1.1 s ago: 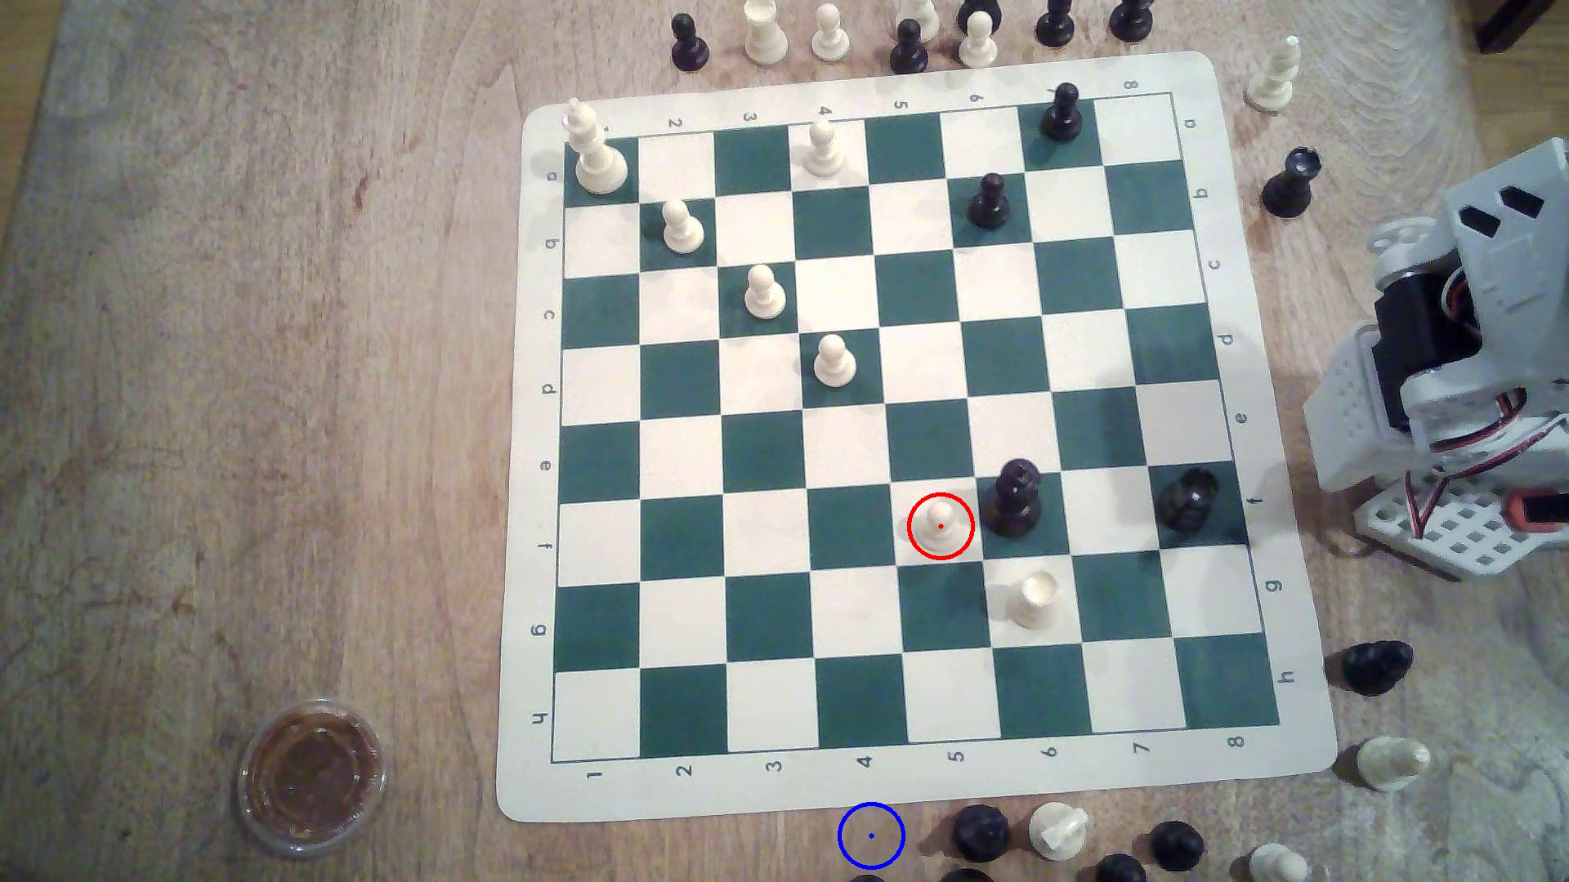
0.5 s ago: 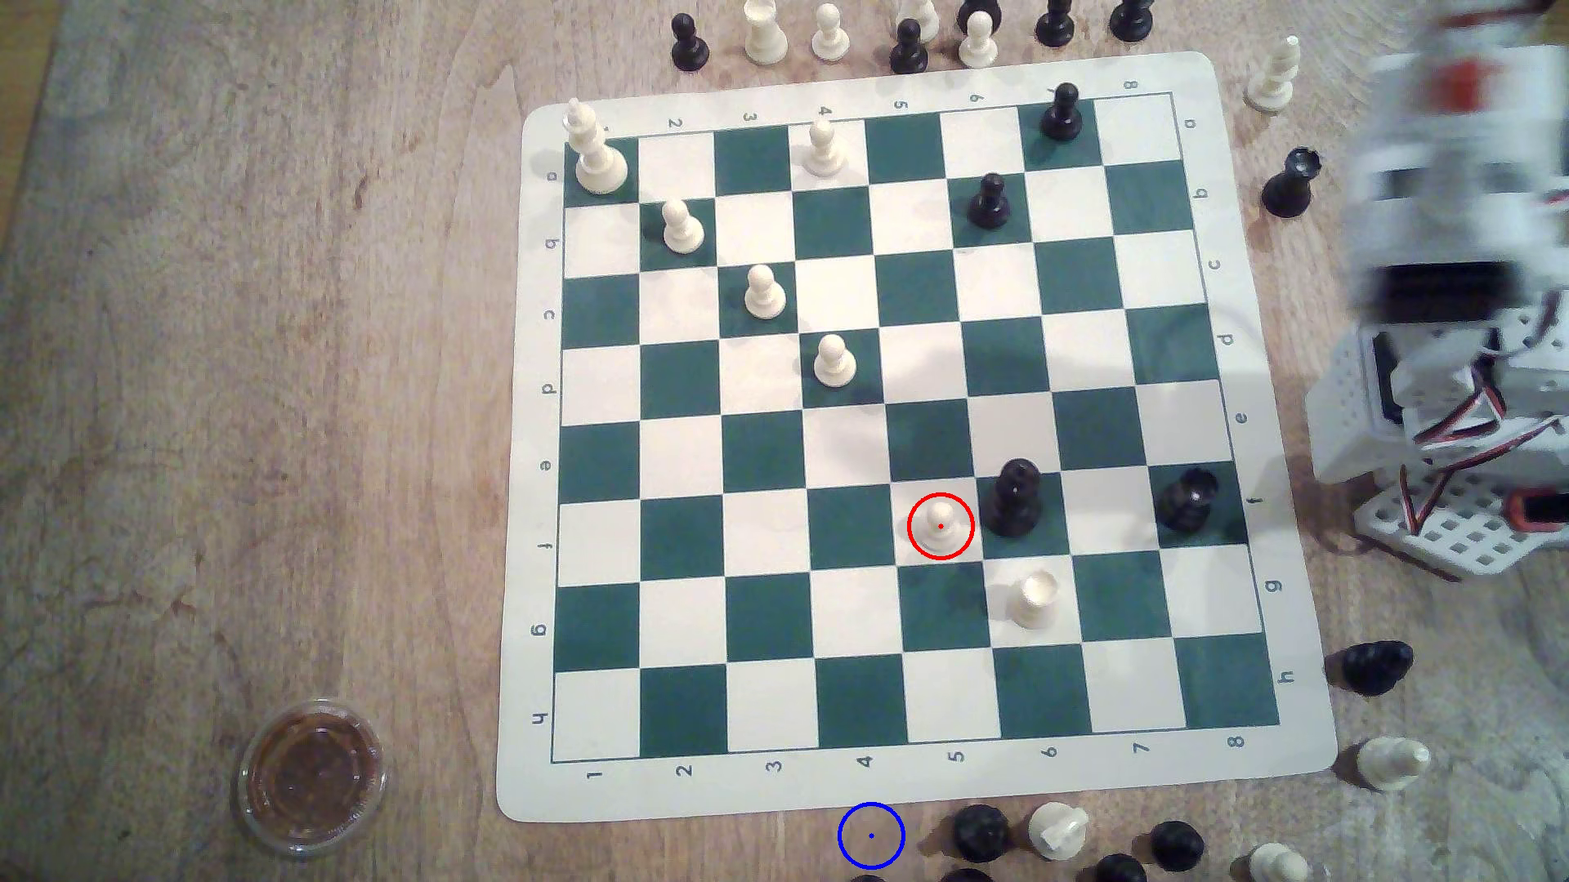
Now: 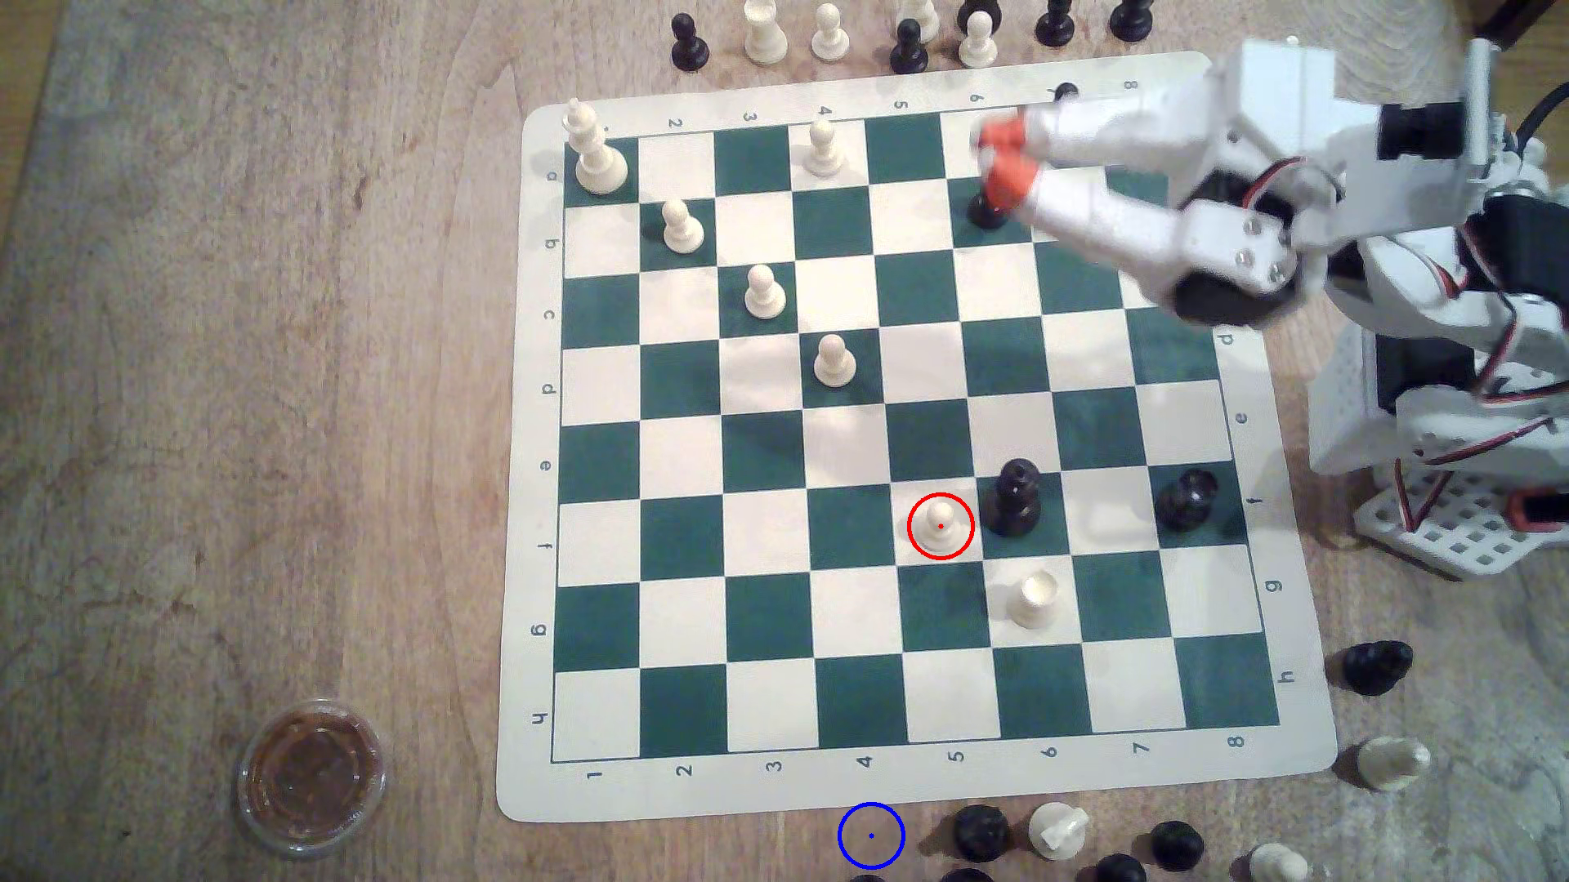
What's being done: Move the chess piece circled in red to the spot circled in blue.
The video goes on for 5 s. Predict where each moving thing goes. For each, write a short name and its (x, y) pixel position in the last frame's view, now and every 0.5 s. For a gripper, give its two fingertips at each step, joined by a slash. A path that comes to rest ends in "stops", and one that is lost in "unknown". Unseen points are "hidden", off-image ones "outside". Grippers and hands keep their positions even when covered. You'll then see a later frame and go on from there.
gripper: (981, 143)/(981, 144) (1006, 336)/(1006, 337) (982, 429)/(987, 467) (965, 452)/(971, 495) (965, 480)/(972, 524) (942, 485)/(949, 529) (941, 508)/(949, 548) (942, 510)/(947, 539) (939, 515)/(942, 529) (875, 640)/(881, 655) (877, 854)/(887, 868)

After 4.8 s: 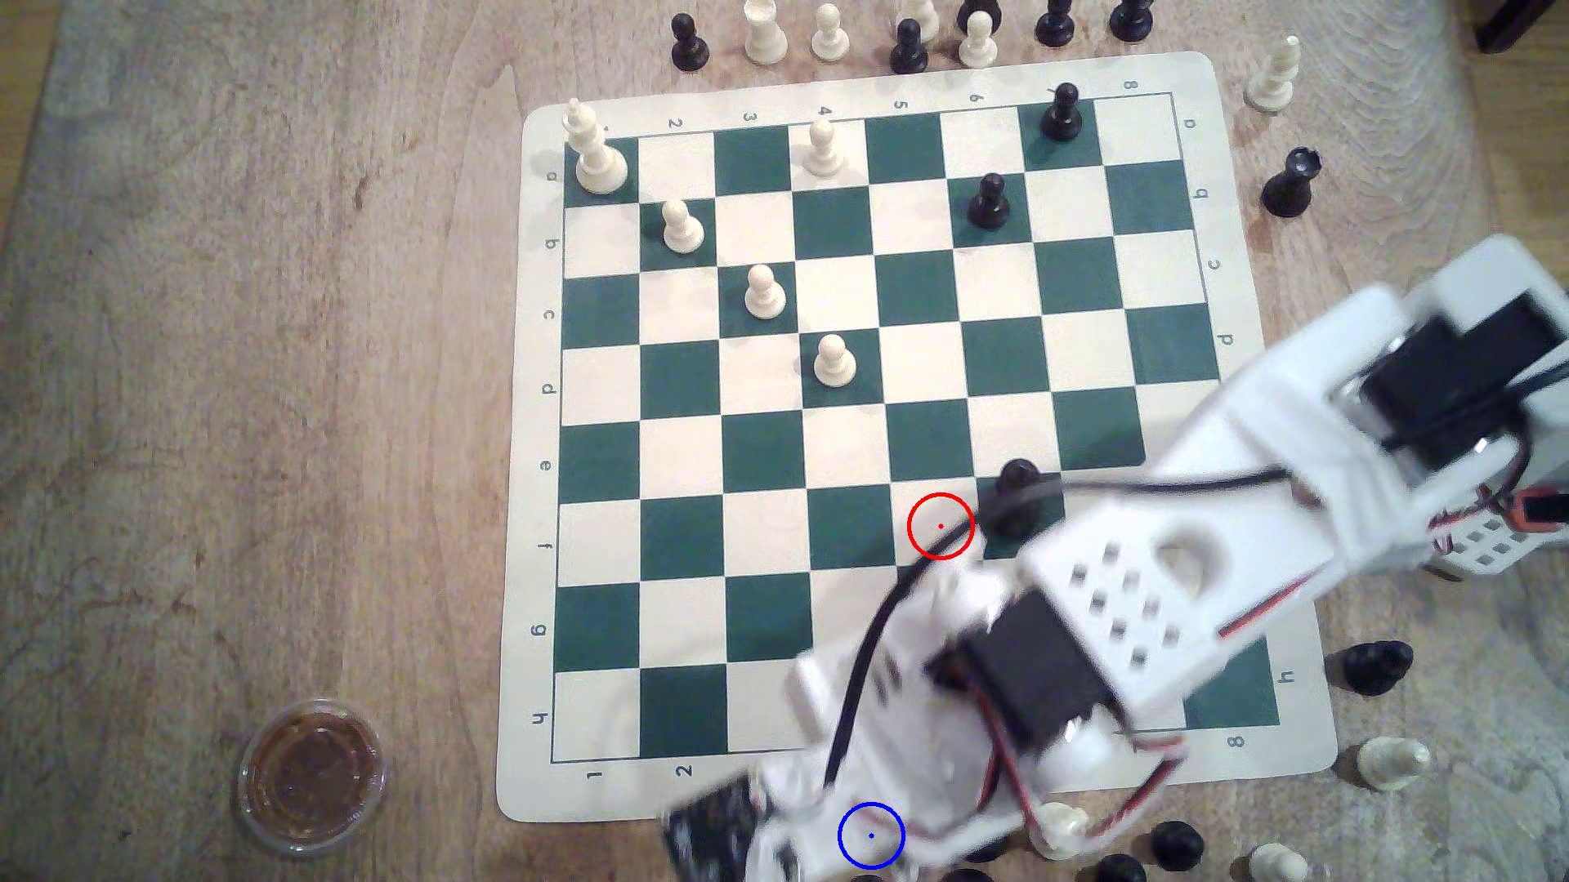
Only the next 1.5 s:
gripper: (869, 793)/(878, 807) (902, 843)/(912, 856) (905, 816)/(914, 829) (896, 818)/(906, 831)

